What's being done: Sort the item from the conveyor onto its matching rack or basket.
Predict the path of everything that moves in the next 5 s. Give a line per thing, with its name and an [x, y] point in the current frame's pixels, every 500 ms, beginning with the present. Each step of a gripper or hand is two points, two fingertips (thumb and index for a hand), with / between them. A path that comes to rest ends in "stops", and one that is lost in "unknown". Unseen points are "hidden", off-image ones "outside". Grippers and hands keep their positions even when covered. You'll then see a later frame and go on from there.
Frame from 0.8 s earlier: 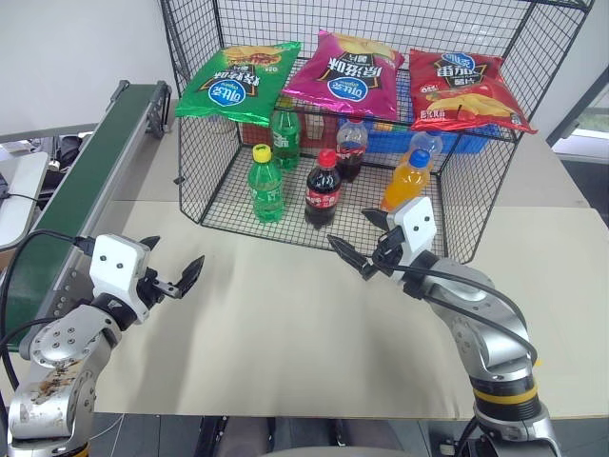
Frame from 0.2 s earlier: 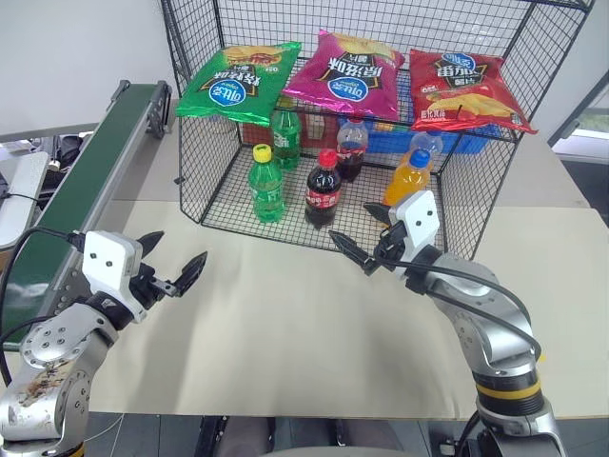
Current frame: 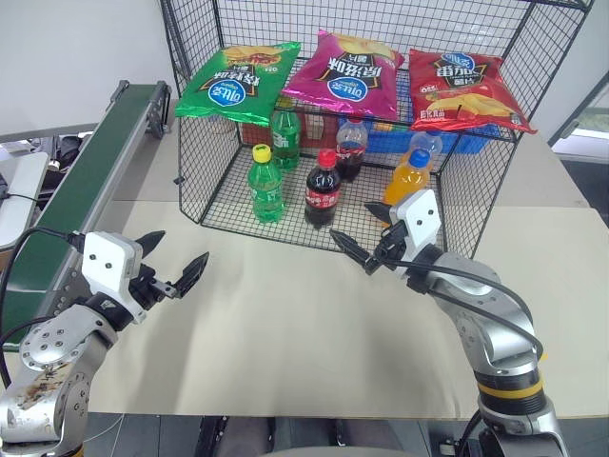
green chip bag: [240, 83] [240, 83] [179, 74] [118, 65] [123, 111] [108, 139] [88, 174] [67, 211] [46, 248] [36, 262] [48, 211]
left gripper: [166, 230]/[209, 252] [171, 215]/[215, 240] [167, 217]/[211, 241] [162, 218]/[207, 243] [143, 235]/[189, 256] [67, 224]/[73, 264] [32, 255]/[32, 301] [10, 299]/[15, 347] [2, 267]/[21, 307] [15, 269]/[18, 284] [27, 187]/[28, 196]
right gripper: [364, 204]/[329, 229] [362, 203]/[328, 231] [359, 200]/[325, 229] [357, 198]/[322, 227] [352, 196]/[316, 225] [302, 162]/[282, 214] [282, 150]/[269, 210] [273, 144]/[262, 208] [277, 140]/[264, 203] [277, 138]/[262, 199] [304, 125]/[283, 184]
human hand: outside [175, 74]/[203, 133] [132, 69]/[154, 104] [88, 64]/[105, 74] outside outside outside outside outside outside outside

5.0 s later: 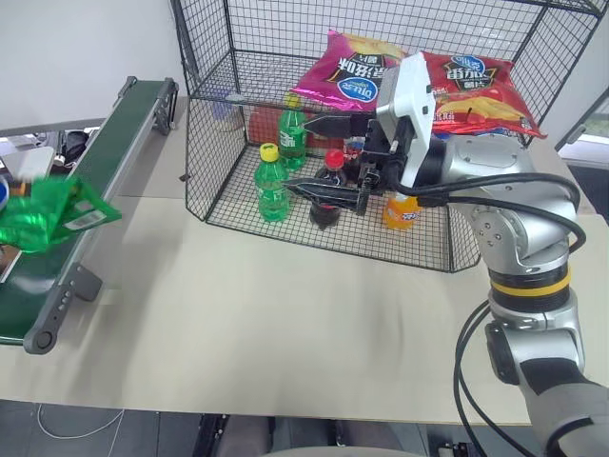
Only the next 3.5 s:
green chip bag: [48, 211] [149, 110] [250, 10] [248, 32] [246, 64] [246, 81] stops
left gripper: [27, 187]/[28, 196] [118, 93]/[120, 101] [209, 0]/[213, 7] [222, 24]/[224, 30] [235, 54]/[235, 62] [244, 66]/[242, 76] [249, 39]/[244, 79] [248, 54]/[241, 109]
right gripper: [304, 125]/[283, 184] [326, 89]/[294, 146] [349, 54]/[305, 108] [356, 46]/[307, 96] [356, 44]/[307, 93] stops

